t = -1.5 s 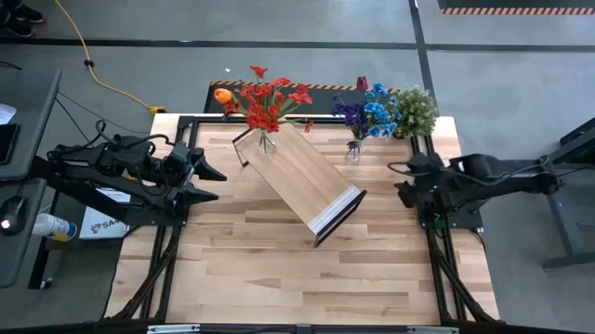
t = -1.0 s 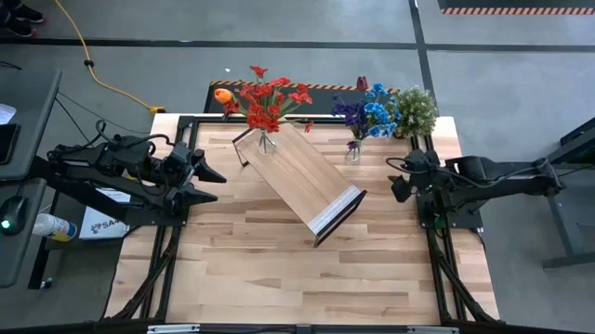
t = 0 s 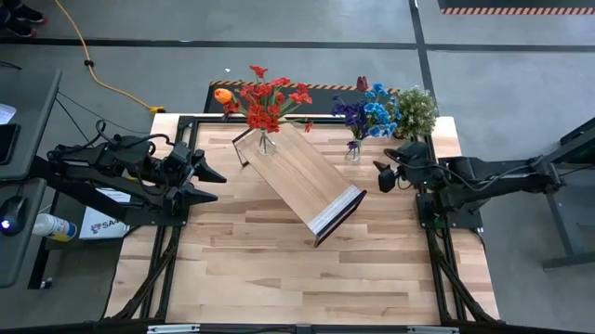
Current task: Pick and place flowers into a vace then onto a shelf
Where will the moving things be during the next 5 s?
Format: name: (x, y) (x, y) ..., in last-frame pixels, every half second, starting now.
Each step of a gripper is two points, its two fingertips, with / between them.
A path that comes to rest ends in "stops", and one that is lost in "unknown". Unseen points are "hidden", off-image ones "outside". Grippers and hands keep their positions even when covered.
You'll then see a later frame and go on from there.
robot's right gripper: (374, 162)/(386, 152) (370, 160)/(383, 150) (379, 158)/(394, 151) (372, 159)/(386, 153) (369, 164)/(382, 159) (365, 156)/(378, 150) (361, 156)/(371, 151) stops

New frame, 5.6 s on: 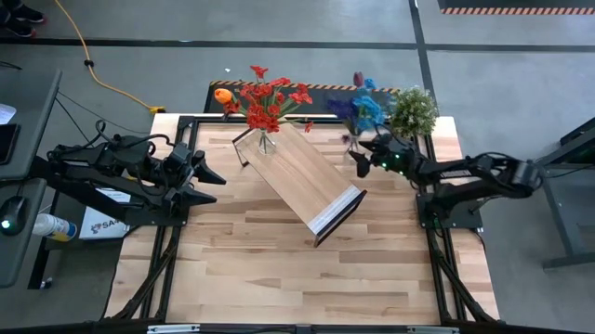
glass vase with blue and purple flowers: (358, 114) (359, 115) (360, 115) (360, 115) (359, 114) (358, 113) (358, 111) (359, 109) (365, 101) (370, 91) (373, 84)
robot's right gripper: (348, 151)/(356, 142) (347, 152)/(357, 145) (347, 147)/(357, 140) (347, 142)/(358, 135) (345, 139)/(355, 131) (346, 139)/(355, 132) (340, 136)/(349, 130) (342, 135)/(348, 130) (346, 130)/(352, 125) (349, 121)/(355, 115) (357, 121)/(363, 115)

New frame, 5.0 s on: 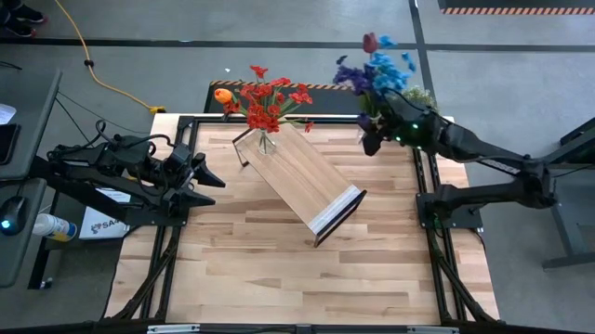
glass vase with blue and purple flowers: (373, 84) (391, 99) (381, 125) (346, 155) (337, 160) (333, 162) (333, 162) (324, 166) (320, 168) stops
robot's right gripper: (357, 121)/(363, 115) (363, 138)/(369, 131) (348, 160)/(354, 152) (327, 176)/(334, 167) (320, 180)/(327, 172) (317, 182)/(325, 174) (318, 182)/(325, 175) (314, 185)/(321, 177) (308, 191)/(317, 181) (306, 196)/(314, 185) (306, 198)/(316, 183)

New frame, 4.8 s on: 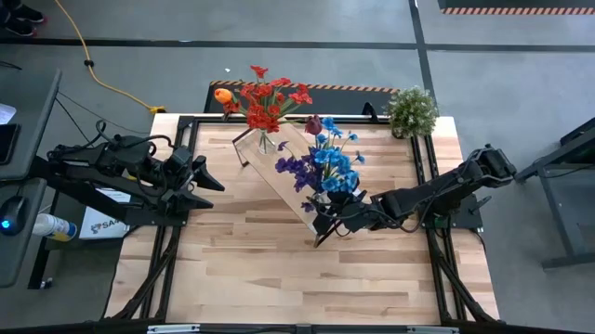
robot's left gripper: (224, 190)/(213, 206) (224, 190)/(213, 206) (224, 190)/(213, 206) (224, 190)/(213, 206) (224, 190)/(213, 206) (224, 190)/(213, 206) (224, 190)/(213, 206) (223, 193)/(210, 209) (219, 200)/(203, 216) (217, 204)/(203, 220) (213, 208)/(195, 225)
robot's right gripper: (307, 197)/(316, 184) (309, 196)/(319, 181) (311, 198)/(321, 182) (310, 201)/(321, 182) (314, 201)/(325, 182) (317, 211)/(326, 190) (331, 210)/(340, 189) (355, 210)/(362, 188) (381, 202)/(383, 180) (410, 196)/(402, 176) (425, 185)/(416, 165)

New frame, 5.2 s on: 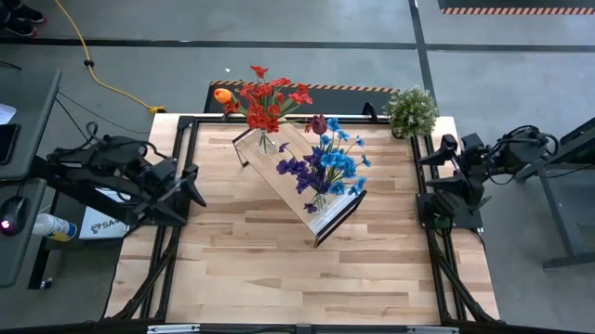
robot's left gripper: (207, 206)/(188, 224) (202, 209)/(183, 224) (204, 211)/(183, 227) (208, 218)/(187, 233) (215, 221)/(195, 237) (215, 222)/(195, 239) (222, 227)/(203, 243) (223, 222)/(205, 239) (222, 214)/(204, 231) (232, 208)/(218, 225) (237, 203)/(228, 220)
robot's right gripper: (425, 185)/(417, 165) (436, 174)/(427, 156) (427, 186)/(417, 170) (418, 205)/(405, 187) (410, 201)/(401, 182) (406, 206)/(396, 187) (394, 213)/(386, 195) (387, 205)/(381, 187) (385, 196)/(381, 177) (383, 192)/(380, 175) (378, 184)/(381, 168)

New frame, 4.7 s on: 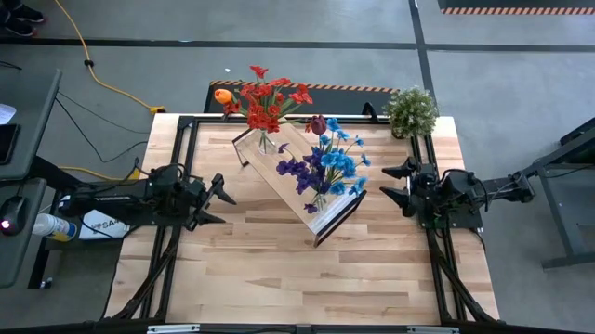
robot's right gripper: (381, 188)/(381, 171) (377, 188)/(379, 170) (376, 193)/(377, 175) (376, 200)/(375, 182) stops

